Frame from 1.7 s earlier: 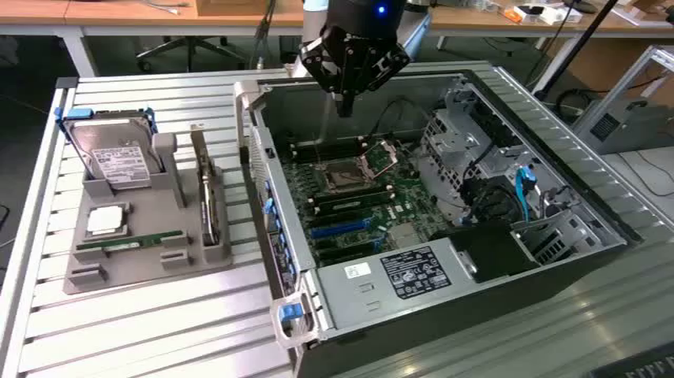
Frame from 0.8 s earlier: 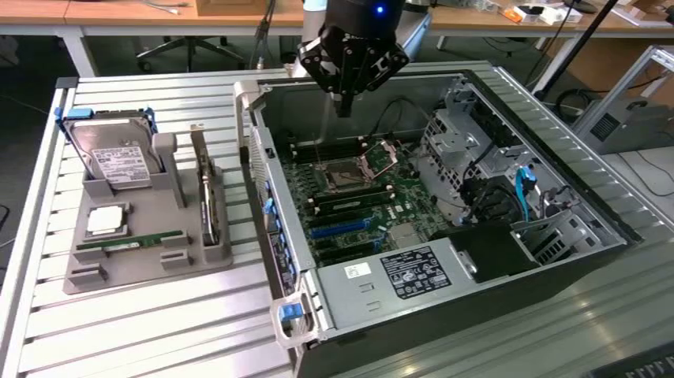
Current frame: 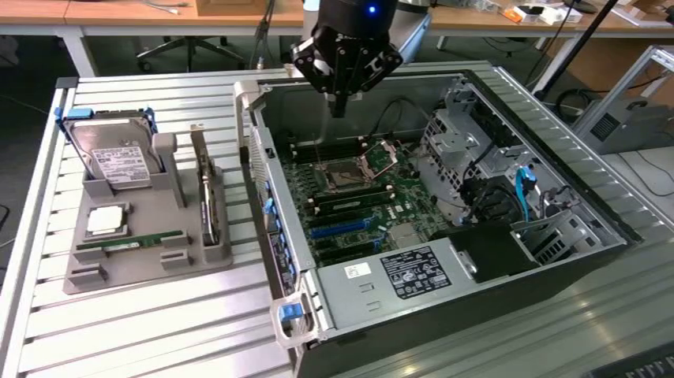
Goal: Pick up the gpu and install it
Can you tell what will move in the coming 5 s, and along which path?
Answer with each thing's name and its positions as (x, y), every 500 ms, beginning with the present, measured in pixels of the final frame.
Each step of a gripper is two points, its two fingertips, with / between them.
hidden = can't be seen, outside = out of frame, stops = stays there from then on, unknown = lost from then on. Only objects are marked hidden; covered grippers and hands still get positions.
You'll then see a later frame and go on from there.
gripper: (337, 112)/(337, 112) (334, 112)/(333, 112) (332, 112)/(332, 112) (331, 112)/(330, 113) (329, 113)/(329, 113) (327, 113)/(326, 113) (325, 113)/(325, 113) stops

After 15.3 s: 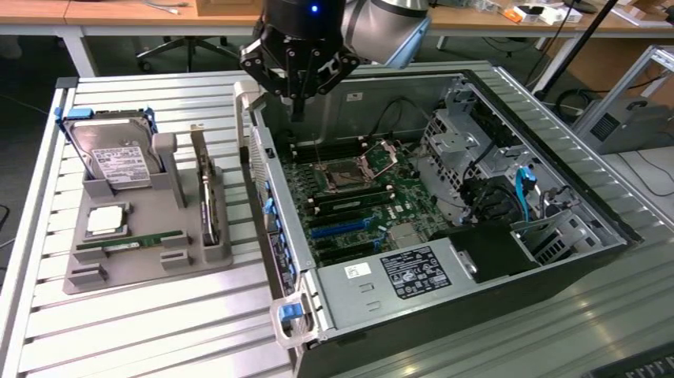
gripper: (296, 116)/(296, 116) (295, 116)/(295, 116) (293, 116)/(293, 116) (292, 116)/(292, 116) (291, 117)/(290, 117) (289, 117)/(289, 117) (287, 117)/(287, 117) stops

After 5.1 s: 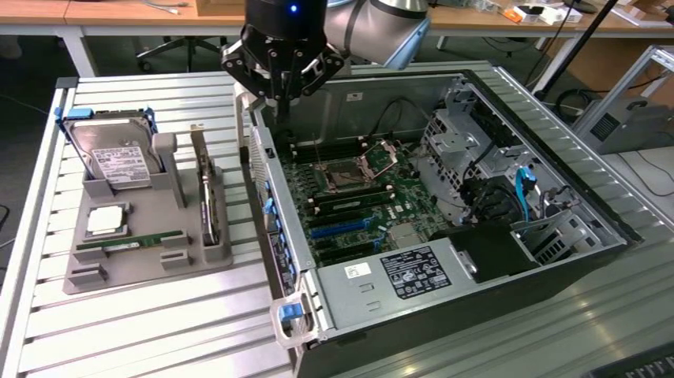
gripper: (282, 117)/(281, 117) (281, 118)/(280, 118) (280, 118)/(279, 118) (278, 118)/(278, 118) (277, 118)/(276, 118) (275, 118)/(274, 118) (273, 118)/(273, 118) (272, 119)/(272, 119) stops

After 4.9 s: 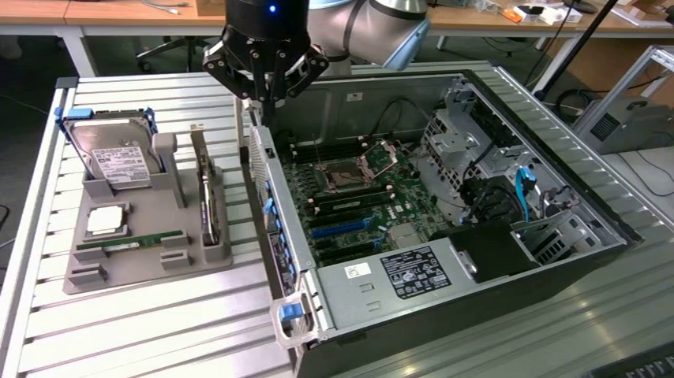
gripper: (268, 119)/(267, 119) (266, 119)/(266, 119) (264, 120)/(264, 120) (262, 120)/(262, 120) (260, 120)/(260, 120) (259, 120)/(258, 120) (257, 120)/(256, 120) (255, 121)/(255, 121) (253, 121)/(253, 121) stops

